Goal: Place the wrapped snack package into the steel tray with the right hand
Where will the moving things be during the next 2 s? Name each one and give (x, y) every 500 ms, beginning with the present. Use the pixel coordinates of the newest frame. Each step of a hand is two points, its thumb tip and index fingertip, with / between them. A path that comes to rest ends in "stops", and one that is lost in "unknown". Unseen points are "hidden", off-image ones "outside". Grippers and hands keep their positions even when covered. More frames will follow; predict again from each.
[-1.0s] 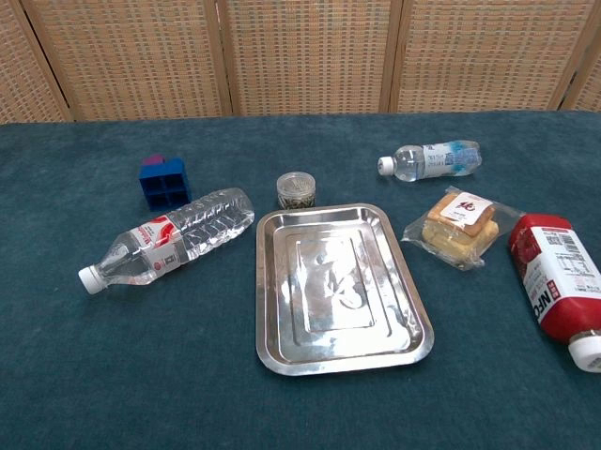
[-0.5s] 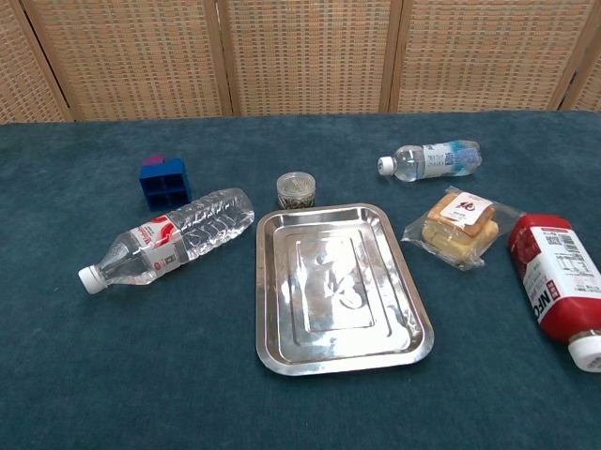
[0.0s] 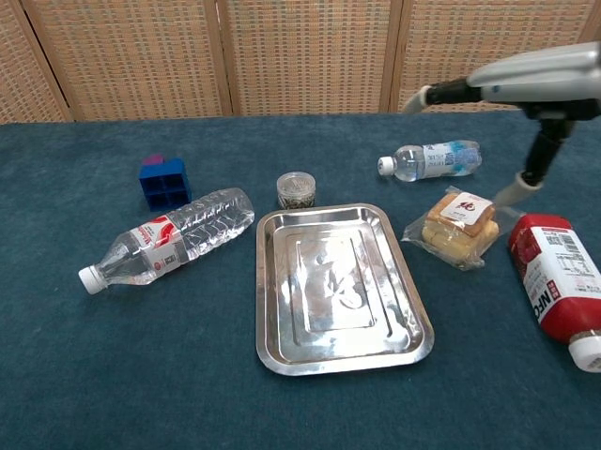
wrapped snack package: (460, 228) (460, 228) (446, 226) (348, 201) (303, 255)
right robot hand: (496, 202)/(406, 111) (473, 245)/(391, 182) (467, 242)/(418, 205) (374, 220)/(316, 181) (334, 262)/(270, 240)

